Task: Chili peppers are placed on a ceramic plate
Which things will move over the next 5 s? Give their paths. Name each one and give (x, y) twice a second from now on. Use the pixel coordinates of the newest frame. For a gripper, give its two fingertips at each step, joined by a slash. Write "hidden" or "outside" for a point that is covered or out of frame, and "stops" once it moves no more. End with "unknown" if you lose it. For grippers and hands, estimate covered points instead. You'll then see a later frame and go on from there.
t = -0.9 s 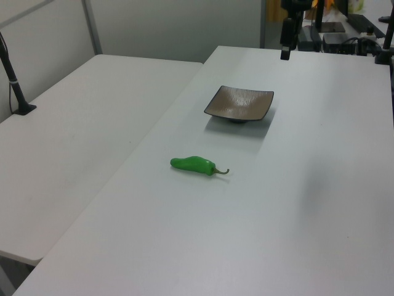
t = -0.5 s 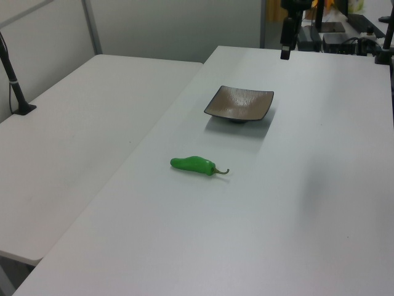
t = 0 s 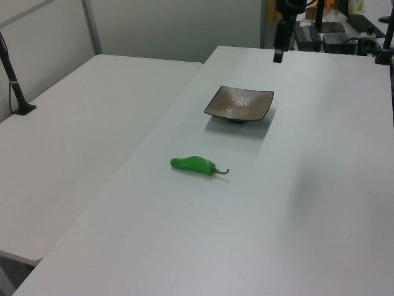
green chili pepper: (196, 165) (196, 165) (196, 165) (196, 165) (196, 165) (196, 165) (196, 165) (196, 166) (195, 153) (204, 122) (220, 89)
gripper: (282, 52)/(276, 63) (263, 60)/(254, 70) (241, 90)/(228, 102) (221, 122)/(206, 135) (210, 135)/(196, 148) (205, 149)/(191, 162) (203, 157)/(191, 172) (200, 165)/(194, 172) (197, 157)/(191, 163) (207, 123)/(200, 128) (224, 93)/(216, 94)

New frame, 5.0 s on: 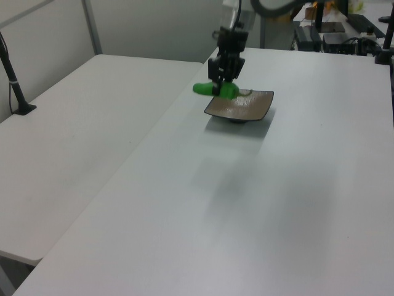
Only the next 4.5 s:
green chili pepper: (219, 90) (238, 70) (253, 73) (245, 87) (239, 97) (238, 104) stops
gripper: (223, 94)/(215, 96) (243, 74)/(236, 74) (256, 77)/(252, 78) (247, 89)/(243, 93) (243, 96)/(238, 100) (245, 90)/(237, 98) (268, 51)/(260, 57) (304, 23)/(300, 29) (297, 38)/(293, 48) (291, 46)/(286, 56)

